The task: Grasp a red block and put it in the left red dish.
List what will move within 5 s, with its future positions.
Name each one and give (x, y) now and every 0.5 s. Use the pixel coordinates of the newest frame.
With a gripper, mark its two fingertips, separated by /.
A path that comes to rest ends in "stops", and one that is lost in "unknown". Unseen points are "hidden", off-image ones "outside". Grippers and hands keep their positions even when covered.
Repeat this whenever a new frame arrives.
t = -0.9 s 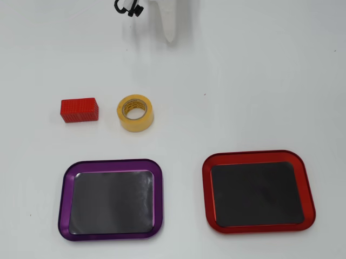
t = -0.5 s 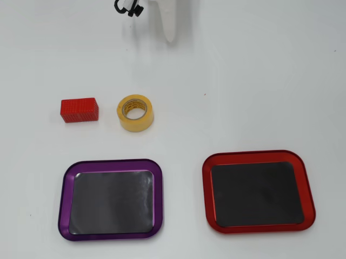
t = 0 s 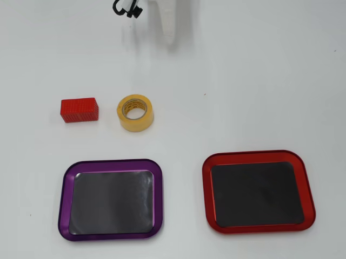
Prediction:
red block: (79, 110) (79, 110) (79, 110) (79, 110) (79, 110) (79, 110) (77, 107) (75, 104) (73, 100) (127, 110) (182, 119)
gripper: (170, 41)/(170, 41) (156, 34)/(156, 34) (133, 54)/(133, 68) (99, 77)/(99, 98) (83, 81)/(85, 101) (85, 84)/(88, 106) (88, 96)/(90, 118) (85, 97)/(86, 113) (84, 97)/(84, 101) (82, 56)/(83, 60) (210, 74)/(214, 75)

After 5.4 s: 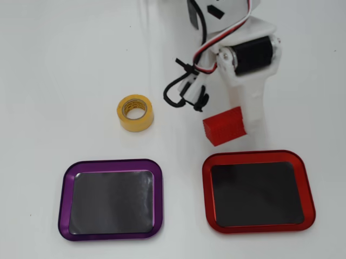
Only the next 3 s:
red block: (225, 126) (241, 138) (257, 151) (264, 170) (265, 185) stops
gripper: (243, 124)/(247, 127) (256, 153)/(260, 157) (282, 149)/(288, 152) (274, 143)/(285, 151) (267, 118)/(285, 132) outside/(277, 7) outside

